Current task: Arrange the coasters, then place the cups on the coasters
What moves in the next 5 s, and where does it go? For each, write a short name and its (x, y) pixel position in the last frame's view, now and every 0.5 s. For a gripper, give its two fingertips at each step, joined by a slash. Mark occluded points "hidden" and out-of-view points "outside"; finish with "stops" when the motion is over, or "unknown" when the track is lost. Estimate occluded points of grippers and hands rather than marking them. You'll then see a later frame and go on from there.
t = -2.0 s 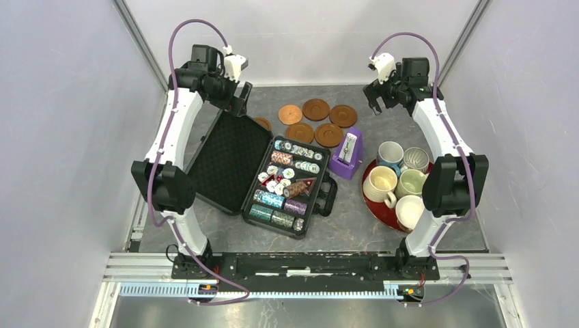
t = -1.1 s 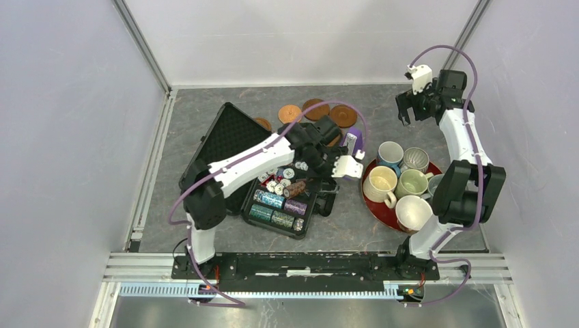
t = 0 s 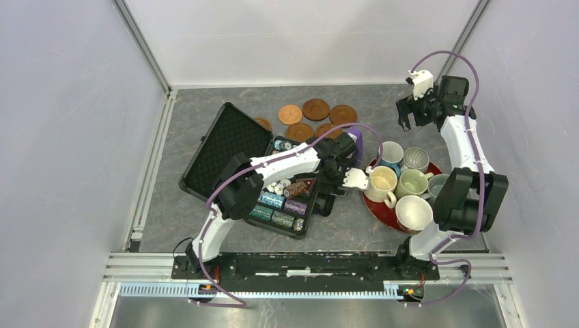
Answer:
black poker chip case: (257, 173) (257, 173) (232, 176) (186, 186) (168, 188) stops
purple metronome: (346, 153) (346, 153) (346, 153) (346, 153) (346, 153) (346, 153) (347, 153) (348, 152) (364, 141) (389, 126) (396, 123)
robot's left gripper: (333, 172)/(327, 192) (331, 175)/(326, 192) (303, 159)/(299, 177) (261, 157)/(256, 177) (246, 164)/(240, 184) (253, 143)/(255, 165) (252, 134)/(266, 148) (242, 123)/(260, 133) (242, 122)/(260, 132) (245, 123)/(262, 131) (253, 103)/(271, 109)
robot's right gripper: (400, 121)/(423, 110) (400, 122)/(422, 111) (400, 121)/(422, 110) (400, 121)/(422, 110) (397, 122)/(418, 112) (374, 125)/(390, 107) (322, 161)/(319, 135) (327, 180)/(323, 168) (350, 167)/(348, 155) (372, 140)/(373, 127) (368, 118)/(376, 102)

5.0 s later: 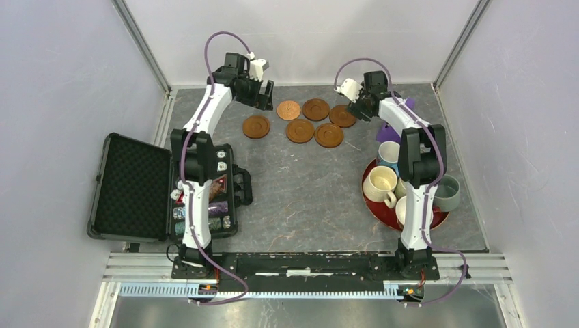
light orange coaster: (289, 111) (289, 111) hidden hidden (278, 154) (278, 174) stops
brown wooden coaster: (257, 127) (257, 127) (257, 127) (257, 127) (255, 128) (254, 128) (254, 128) (255, 128) (256, 128) (262, 128) (275, 126)
brown wooden coaster: (316, 110) (316, 110) (316, 110) (316, 110) (316, 110) (316, 110) (316, 110) (316, 110) (316, 110) (318, 113) (323, 120)
brown wooden coaster: (343, 116) (343, 116) (343, 116) (343, 116) hidden (348, 141) stops
brown wooden coaster: (299, 131) (299, 131) (300, 131) (302, 135) (308, 151) (307, 156) stops
brown wooden coaster: (328, 135) (328, 135) (328, 135) (330, 136) (335, 147) (336, 163) stops
robot's left gripper: (255, 102)/(273, 109) (281, 104)/(296, 112) (285, 115)/(297, 123) (289, 124)/(300, 130) (292, 159)/(299, 167) (287, 179)/(295, 189) (257, 117)/(273, 123) (235, 126)/(253, 130) (237, 128)/(253, 132) (252, 122)/(262, 125) (266, 118)/(274, 123)
robot's right gripper: (365, 117)/(375, 101) (345, 115)/(358, 105) (338, 123)/(350, 115) (336, 129)/(347, 121) (338, 139)/(347, 131) (335, 155)/(342, 146) (328, 108)/(338, 99) (322, 110)/(336, 102) (317, 108)/(332, 101) (322, 113)/(333, 108) (327, 119)/(337, 114)

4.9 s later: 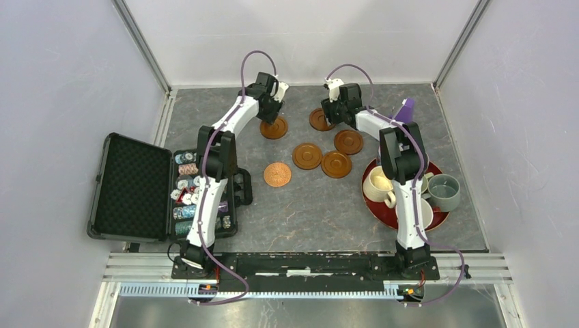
light orange coaster: (278, 174) (278, 174) (278, 174) (278, 174) (278, 174) (278, 174) (278, 174) (275, 175) (266, 177) stops
brown wooden coaster: (274, 127) (280, 123) (283, 120) (287, 116) stops
brown wooden coaster: (348, 141) (348, 141) (348, 141) (348, 141) (348, 141) (348, 141) (347, 143) (343, 151) (336, 161) (330, 154) (330, 151)
brown wooden coaster: (307, 156) (307, 156) (307, 156) (307, 156) (307, 156) (307, 156) (306, 158) (303, 165) (295, 173) stops
brown wooden coaster: (336, 164) (336, 164) (336, 164) (336, 164) (336, 164) (336, 164) (336, 167) (336, 178) (333, 192) stops
robot's left gripper: (265, 118)/(273, 123) (275, 112)/(284, 120) (281, 105)/(290, 114) (282, 103)/(293, 112) (287, 98)/(301, 111) (300, 128)/(312, 140) (299, 144)/(311, 156) (290, 162)/(297, 170) (281, 164)/(289, 171) (269, 148)/(280, 155) (262, 157)/(272, 163)
robot's right gripper: (327, 119)/(337, 114) (328, 119)/(338, 115) (329, 115)/(339, 111) (328, 112)/(339, 107) (334, 105)/(348, 95) (351, 135)/(362, 127) (353, 141)/(361, 134) (344, 155)/(349, 149) (340, 161)/(344, 156) (335, 148)/(340, 144) (337, 146)/(342, 142)

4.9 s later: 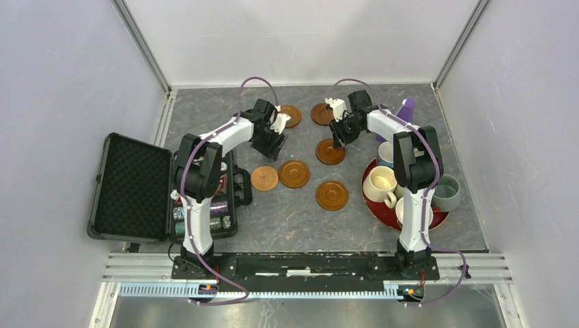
light orange coaster: (264, 178) (268, 206) (271, 219) (271, 219) (271, 219) (271, 219) (271, 219) (271, 219) (271, 219) (271, 219) (278, 212)
brown wooden coaster: (294, 174) (294, 174) (294, 174) (291, 170) (283, 159) (284, 156) (285, 153) stops
robot's left gripper: (264, 153)/(276, 160) (259, 181)/(264, 189) (269, 165)/(279, 178) (282, 157)/(292, 168) (272, 148)/(281, 155) (274, 146)/(283, 152) (277, 141)/(287, 147) (274, 138)/(289, 147) (263, 167)/(273, 185) (267, 199)/(270, 220) (275, 195)/(278, 211)
robot's right gripper: (336, 146)/(341, 142) (338, 145)/(343, 141) (338, 145)/(343, 142) (338, 148)/(343, 144) (335, 149)/(340, 146) (332, 149)/(337, 145) (331, 145)/(336, 141) (327, 145)/(336, 139) (332, 165)/(339, 149) (335, 196)/(340, 179) (334, 195)/(338, 182)

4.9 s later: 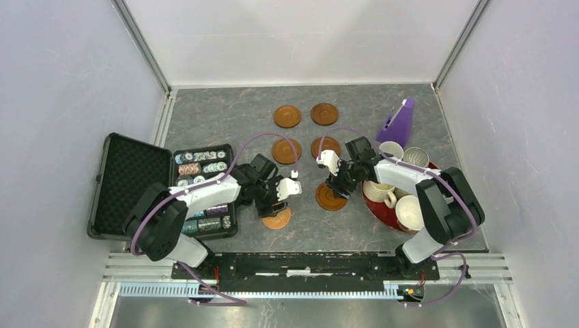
light orange coaster: (276, 216) (283, 202) (288, 191) stops
robot's left gripper: (273, 197)/(275, 214) (282, 179)/(286, 192) (282, 176)/(286, 190) (282, 176)/(286, 190) (282, 175)/(286, 190) (279, 172)/(285, 191) (278, 159)/(289, 181) stops
robot's right gripper: (334, 196)/(338, 181) (335, 193)/(338, 182) (334, 190)/(339, 181) (334, 184)/(339, 176) (333, 185)/(338, 176) (330, 181)/(337, 169) (350, 141)/(363, 126) (400, 162)/(410, 155) (399, 169)/(406, 165) (394, 169)/(400, 165) (394, 168)/(399, 166)

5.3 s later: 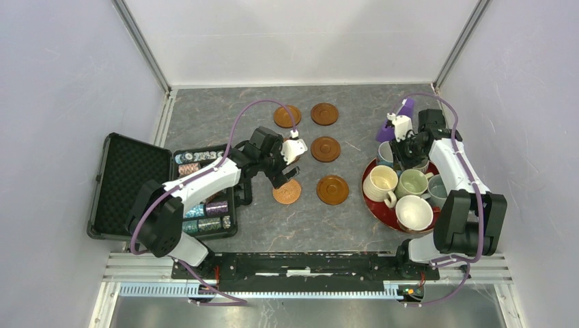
blue mug with white interior: (390, 157) (390, 157) (389, 156) (388, 155) (388, 149) (369, 118) (339, 95) (324, 93) (323, 95) (325, 100) (324, 101)
robot's left gripper: (278, 158)/(289, 179) (278, 158)/(289, 179) (278, 158)/(289, 179) (277, 157)/(288, 178) (276, 156)/(287, 177) (265, 140)/(281, 156) (244, 128)/(265, 140) stops
robot's right gripper: (395, 168)/(399, 166) (395, 167)/(400, 165) (392, 170)/(398, 168) (394, 170)/(396, 168) (393, 164)/(396, 163) (381, 125)/(385, 124) (337, 102)/(340, 101) (327, 105)/(330, 104) (330, 105)/(333, 103) (332, 108)/(334, 106) (332, 110)/(334, 109)

